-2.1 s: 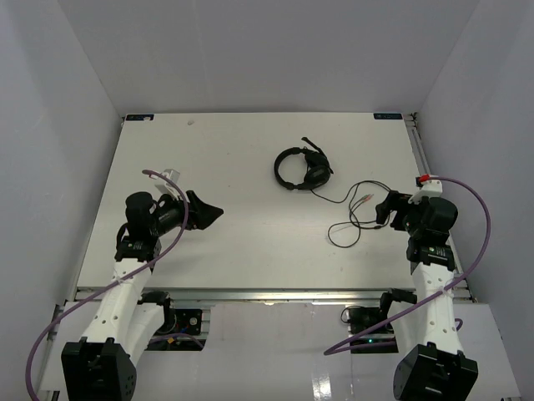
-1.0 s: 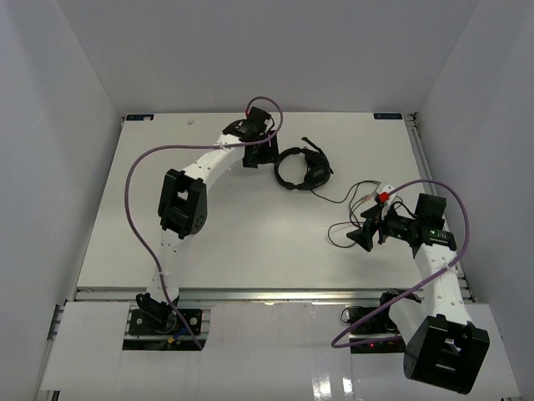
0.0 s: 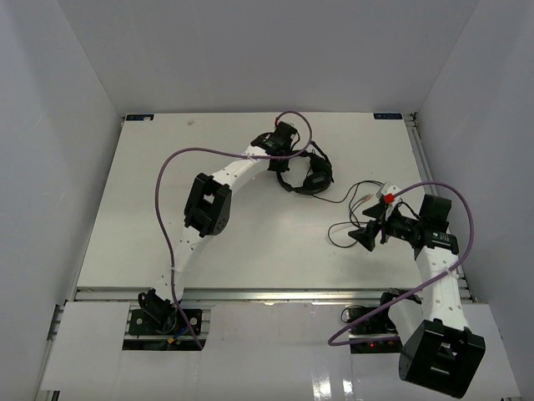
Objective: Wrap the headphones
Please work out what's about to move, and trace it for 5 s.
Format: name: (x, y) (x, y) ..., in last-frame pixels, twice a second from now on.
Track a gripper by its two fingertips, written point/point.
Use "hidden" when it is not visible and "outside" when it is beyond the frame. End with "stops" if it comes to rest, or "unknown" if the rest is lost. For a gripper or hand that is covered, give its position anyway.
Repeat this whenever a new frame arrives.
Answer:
black headphones: (306, 171) (294, 174) (282, 175) (280, 170) (278, 160) (274, 157) (271, 155) (264, 149) (235, 119) (226, 101) (243, 104)
black headphone cable: (356, 211) (357, 210) (356, 210) (353, 212) (351, 211) (347, 212) (347, 212) (344, 210) (331, 202) (318, 195) (317, 192)
robot's left gripper: (277, 170)/(279, 170) (261, 187)/(263, 187) (250, 178)/(252, 178) (249, 176)/(251, 176) (245, 166)/(247, 165) (243, 165)/(245, 164) (240, 165)/(242, 165) (240, 164)/(242, 163) (211, 136)/(213, 135) (203, 126)/(205, 125) (224, 119)/(225, 117)
robot's right gripper: (348, 232)/(362, 212) (347, 237)/(360, 213) (332, 232)/(339, 203) (310, 204)/(317, 176) (298, 186)/(305, 159) (280, 195)/(283, 167) (286, 193)/(287, 166) (266, 206)/(260, 178) (259, 219)/(257, 214) (270, 217)/(270, 217) (299, 183)/(299, 183)

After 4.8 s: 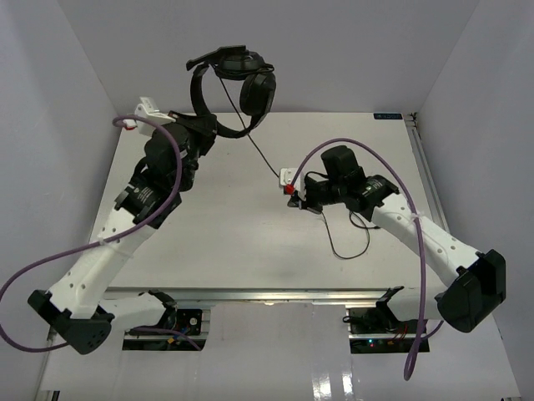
black headphones: (234, 91) (258, 123) (282, 155) (295, 188) (298, 209) (293, 215) (292, 211) (296, 206) (304, 192) (316, 159) (313, 139)
black headphone cable: (314, 190) (321, 195) (328, 200) (333, 204) (336, 203) (336, 204) (334, 207) (334, 206) (332, 205) (327, 192) (322, 178)
robot's left gripper: (212, 117)/(213, 116) (231, 125)/(233, 124) (246, 164)/(248, 163) (265, 187)/(267, 187) (275, 201)/(277, 202) (268, 201)/(269, 202) (264, 200)/(265, 201) (269, 192)/(271, 193) (278, 184)/(279, 184) (287, 156)/(288, 156) (280, 140)/(282, 140)
robot's right gripper: (287, 205)/(287, 205) (303, 174)/(303, 174) (296, 145)/(296, 144) (310, 129)/(311, 127) (306, 134)/(306, 132) (331, 153)/(331, 152) (327, 176)/(328, 175) (314, 177)/(314, 176) (307, 185)/(308, 184) (297, 186)/(297, 185) (285, 188)/(285, 187)

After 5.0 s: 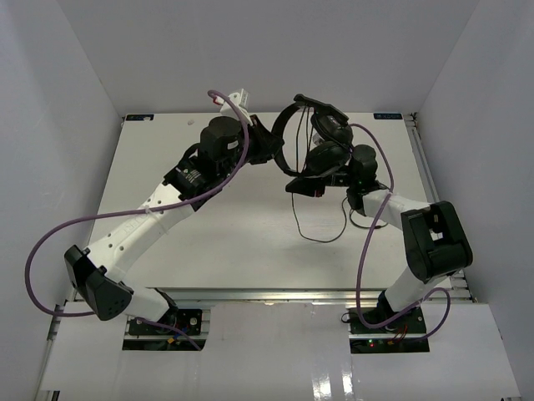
black headphones: (313, 139) (310, 114) (288, 97) (271, 96) (273, 104) (281, 148) (287, 189) (295, 213) (294, 220) (301, 202) (317, 171)
black headphone cable: (322, 178) (318, 160) (302, 150) (291, 148) (289, 151) (306, 174) (315, 195) (317, 204) (317, 207) (322, 201) (325, 185)
robot's left gripper: (280, 140)/(282, 140) (273, 117)/(275, 117) (252, 101)/(254, 101) (230, 110)/(232, 109) (237, 118)/(239, 117) (243, 153)/(245, 152) (257, 190)/(259, 190) (273, 201)/(274, 202) (269, 200)/(271, 201) (273, 181)/(275, 182) (289, 157)/(290, 157)
robot's right gripper: (285, 188)/(285, 187) (284, 210)/(284, 209) (293, 230)/(293, 228) (300, 220)/(300, 219) (301, 210)/(301, 209) (297, 160)/(297, 160) (313, 142)/(313, 141) (309, 144)/(309, 143) (330, 154)/(330, 154) (324, 181)/(324, 180) (303, 182)/(304, 181)

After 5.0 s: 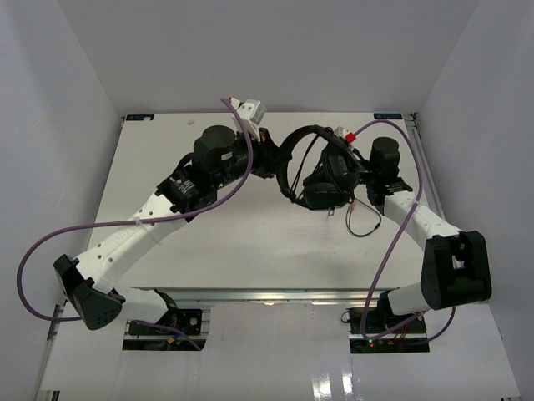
black headphones: (318, 169) (307, 119) (284, 85) (273, 95) (278, 137) (286, 179) (293, 212) (293, 210) (300, 202) (319, 182) (328, 161)
black headphone cable: (325, 184) (317, 160) (295, 128) (286, 134) (289, 167) (294, 191) (295, 207) (299, 207) (306, 205) (314, 191) (317, 173)
robot's left gripper: (289, 154)/(291, 155) (270, 120)/(272, 120) (247, 100)/(249, 98) (237, 112)/(238, 111) (245, 150)/(247, 149) (251, 190)/(253, 190) (263, 202)/(264, 202) (263, 200)/(265, 200) (272, 185)/(273, 185) (293, 175)/(294, 176) (300, 154)/(301, 154)
robot's right gripper: (303, 182)/(303, 181) (300, 202)/(300, 201) (296, 212)/(296, 212) (307, 198)/(307, 198) (305, 178)/(305, 177) (315, 162)/(315, 160) (303, 152)/(303, 150) (314, 152)/(315, 150) (318, 179)/(319, 177) (301, 189)/(302, 187) (299, 196)/(299, 194)

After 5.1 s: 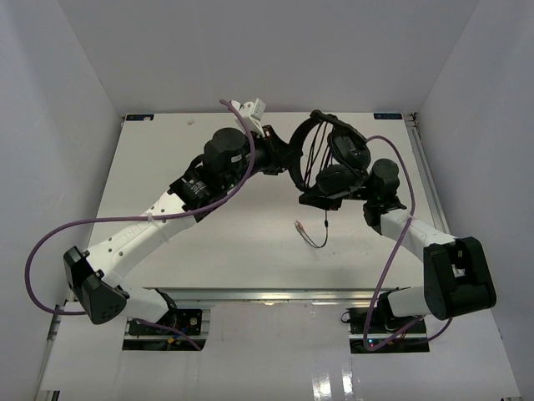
black headphones: (330, 156) (327, 112) (319, 100) (305, 89) (290, 87) (291, 109) (304, 162) (300, 200) (298, 208) (295, 216) (293, 211)
black headphone cable: (318, 170) (316, 135) (312, 123) (300, 112) (287, 106) (285, 122) (297, 164) (294, 191) (292, 198) (291, 205) (293, 203)
robot's left gripper: (299, 150)/(300, 150) (295, 114)/(296, 114) (284, 105)/(286, 104) (273, 99)/(275, 98) (258, 99)/(260, 98) (252, 118)/(254, 117) (271, 172)/(273, 172) (275, 191)/(277, 191) (277, 189)/(278, 190) (274, 198)/(275, 199) (270, 193)/(271, 194)
robot's right gripper: (299, 199)/(299, 197) (299, 209)/(299, 207) (301, 210)/(301, 209) (302, 215)/(301, 212) (296, 207)/(296, 207) (308, 198)/(308, 197) (319, 170)/(319, 169) (319, 156)/(318, 155) (315, 148)/(315, 146) (320, 145)/(320, 144) (332, 179)/(333, 178)

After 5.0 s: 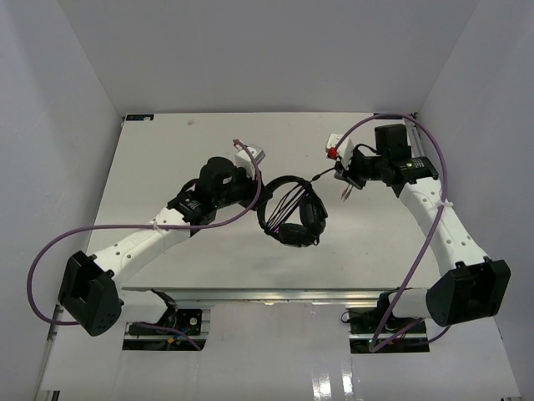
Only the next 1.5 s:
black headphones: (293, 212) (290, 191) (267, 181) (244, 178)
black headphone cable: (294, 204) (285, 187) (262, 180) (238, 177)
robot's left gripper: (270, 193)/(272, 194) (263, 186)/(265, 186) (238, 185)/(240, 184) (211, 189)/(214, 188)
robot's right gripper: (333, 176)/(334, 175) (321, 198)/(330, 177) (336, 215)/(349, 192) (340, 228)/(358, 209)

